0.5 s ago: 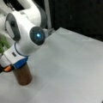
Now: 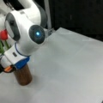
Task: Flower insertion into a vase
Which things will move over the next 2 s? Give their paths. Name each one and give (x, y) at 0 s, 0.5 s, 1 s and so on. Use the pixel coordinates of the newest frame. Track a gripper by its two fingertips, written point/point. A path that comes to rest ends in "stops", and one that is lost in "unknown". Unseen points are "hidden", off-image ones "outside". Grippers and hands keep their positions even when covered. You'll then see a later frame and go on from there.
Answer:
red tulip: (10, 53) (15, 53) stops
gripper: (13, 59)/(19, 55) (16, 56)/(29, 48) (34, 51)/(45, 42) (52, 49)/(61, 40) (56, 49)/(65, 40)

